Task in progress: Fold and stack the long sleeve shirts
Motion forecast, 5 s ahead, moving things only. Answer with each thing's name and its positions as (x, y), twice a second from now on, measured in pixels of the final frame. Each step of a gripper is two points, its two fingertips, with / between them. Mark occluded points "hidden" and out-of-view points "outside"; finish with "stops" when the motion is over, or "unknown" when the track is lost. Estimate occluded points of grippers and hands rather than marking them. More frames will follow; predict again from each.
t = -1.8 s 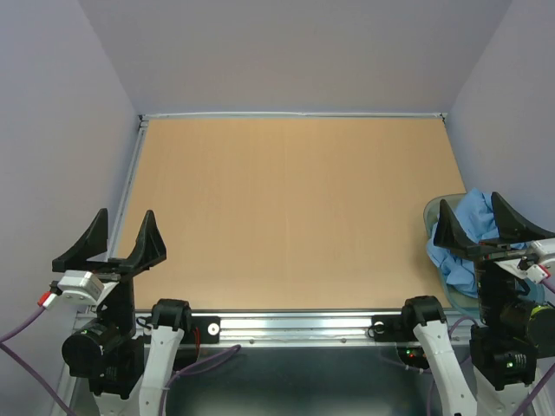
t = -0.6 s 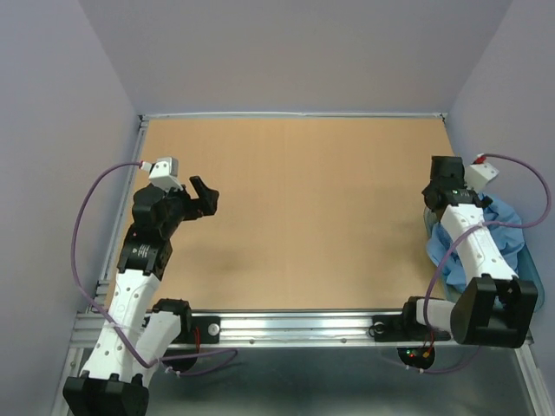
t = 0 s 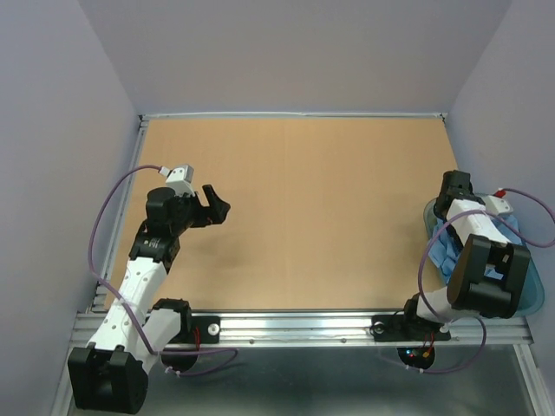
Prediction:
blue long sleeve shirt: (473, 246) (477, 244) (403, 214) (329, 185) (292, 172) (289, 172) (287, 172) (288, 169) (289, 167) (287, 171) (284, 176)
robot's left gripper: (204, 207)/(228, 205) (204, 204)/(228, 203) (204, 205)/(228, 203) (201, 204)/(226, 202) (200, 203)/(224, 201) (208, 214)/(231, 207) (208, 210)/(227, 196) (206, 208)/(222, 192) (217, 186)/(217, 186) (200, 127)/(200, 127) (207, 115)/(207, 115)
robot's right gripper: (460, 225)/(473, 250) (480, 226)/(480, 226) (466, 62)/(466, 62) (267, 94)/(281, 87) (294, 153)/(326, 145) (360, 176)/(383, 187) (354, 178)/(374, 188) (352, 159)/(372, 167) (329, 175)/(351, 178) (329, 164)/(351, 167) (299, 183)/(319, 178)

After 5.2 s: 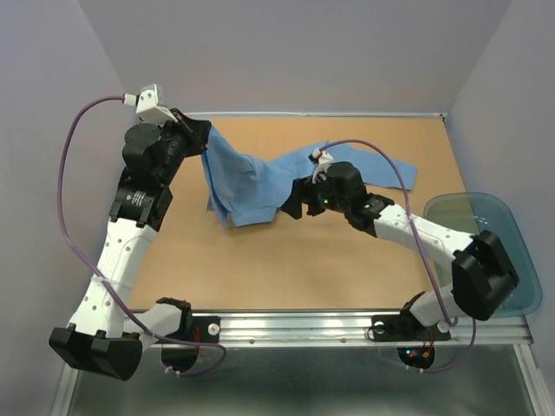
blue long sleeve shirt: (283, 179) (276, 180) (276, 171) (276, 126) (276, 80) (278, 145) (277, 154) (275, 79) (265, 127) (264, 198) (264, 198)
robot's left gripper: (208, 122)/(208, 122) (193, 136)/(193, 136) (190, 139)/(190, 139) (179, 113)/(179, 113) outside (166, 122)/(166, 122) (158, 108)/(158, 108) outside (161, 128)/(161, 128) (158, 208)/(180, 191) (193, 180)/(214, 172)
robot's right gripper: (284, 204)/(303, 198) (298, 191)/(315, 200) (294, 182)/(305, 191) (311, 146)/(311, 146) outside (355, 126)/(355, 126) (345, 121)/(345, 121) outside (349, 150)/(349, 150) (358, 212)/(373, 217) (354, 212)/(370, 218)

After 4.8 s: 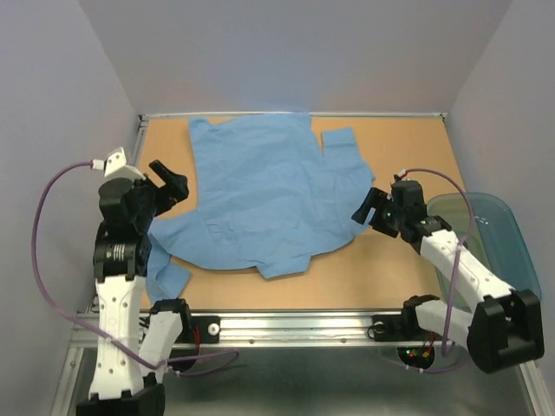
blue long sleeve shirt: (264, 198) (264, 198) (268, 208) (271, 218) (272, 219) (271, 217) (271, 209) (271, 208) (273, 208) (283, 212) (283, 212)
robot's left gripper: (161, 191)/(186, 177) (215, 181)/(232, 175) (227, 208)/(237, 203) (279, 244)/(299, 239) (225, 203)/(245, 192) (213, 208)/(230, 196) (212, 205)/(229, 191) (197, 207)/(216, 193) (198, 235)/(213, 219) (194, 241)/(209, 224) (191, 238)/(205, 221)
robot's right gripper: (353, 216)/(372, 224) (352, 213)/(362, 216) (347, 197)/(357, 200) (325, 149)/(340, 153) (346, 195)/(361, 201) (347, 229)/(359, 235) (355, 163)/(370, 171) (334, 190)/(352, 196) (342, 215)/(359, 224) (363, 216)/(381, 225) (335, 198)/(353, 202)

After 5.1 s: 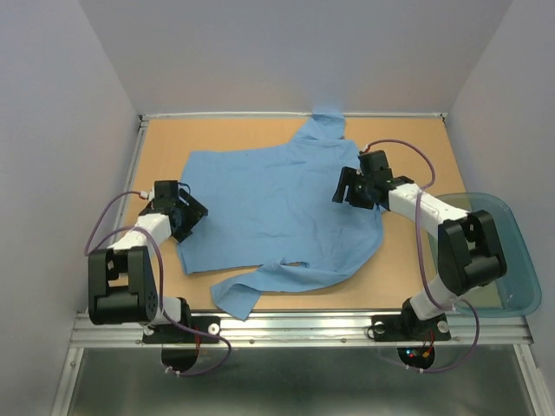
blue long sleeve shirt: (283, 212) (283, 212) (283, 212) (283, 212) (283, 211) (288, 206) stops
robot's left gripper: (191, 231)/(205, 214) (172, 167)/(194, 153) (178, 168)/(201, 161) (179, 162)/(197, 158) (190, 157)/(190, 157) (186, 154)/(186, 154) (189, 159)/(210, 148) (196, 227)/(217, 211) (199, 261)/(216, 240) (201, 262)/(213, 244) (203, 253)/(203, 253)
robot's right gripper: (334, 199)/(352, 203) (354, 155)/(372, 160) (348, 145)/(362, 147) (341, 149)/(354, 150) (351, 150)/(351, 150) (368, 148)/(371, 149) (366, 140)/(384, 149) (370, 207)/(389, 219) (374, 240)/(394, 253) (370, 250)/(384, 260) (376, 253)/(376, 253)

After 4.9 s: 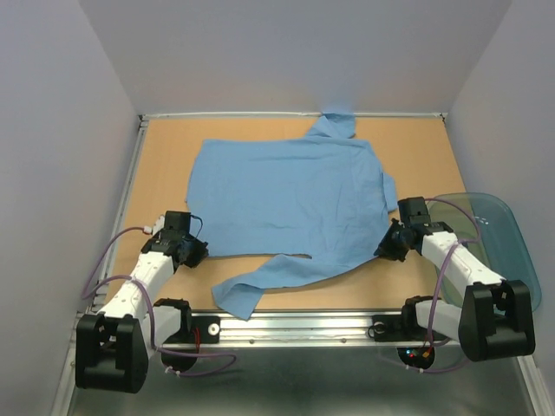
blue long sleeve shirt: (289, 204) (291, 194) (291, 192) (291, 192) (291, 192) (291, 192) (291, 192) (291, 188) (290, 180) stops
robot's left gripper: (205, 254)/(205, 254) (197, 221)/(197, 221) (200, 215)/(200, 215) (199, 208)/(203, 205) (216, 197)/(241, 192) (274, 260)/(297, 273) (267, 274)/(281, 283) (275, 231)/(275, 231) (260, 154)/(260, 154) (275, 122)/(275, 122) (277, 109)/(277, 109)
robot's right gripper: (375, 254)/(375, 254) (378, 206)/(378, 206) (372, 198)/(372, 198) (372, 199)/(374, 201) (369, 178)/(392, 190) (373, 181)/(398, 192) (370, 184)/(395, 195) (368, 188)/(392, 199) (367, 190)/(388, 201) (369, 197)/(384, 208) (375, 215)/(381, 220)

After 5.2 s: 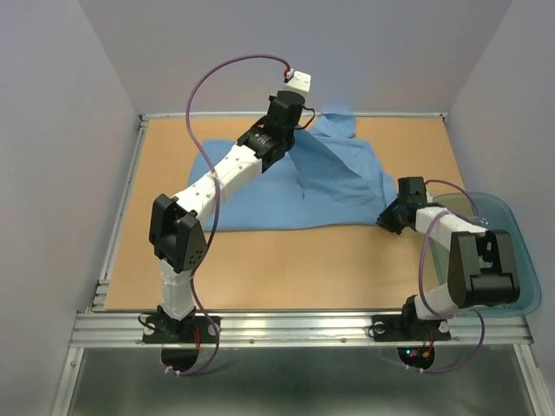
robot's left gripper: (278, 114)/(278, 114) (278, 116)/(278, 116) (282, 122)/(282, 122) (284, 132)/(284, 132) (285, 133)/(285, 133) (283, 134)/(283, 134) (279, 136)/(279, 136) (282, 133)/(282, 133) (284, 206)/(286, 210) (284, 194)/(313, 204) (251, 214)/(276, 206)
robot's right gripper: (380, 223)/(381, 224) (379, 223)/(389, 232) (381, 219)/(389, 228) (390, 230)/(390, 230) (379, 209)/(388, 220) (341, 204)/(347, 212) (355, 228)/(360, 236) (362, 218)/(369, 225) (365, 218)/(372, 225) (363, 212)/(373, 219) (327, 200)/(345, 206)

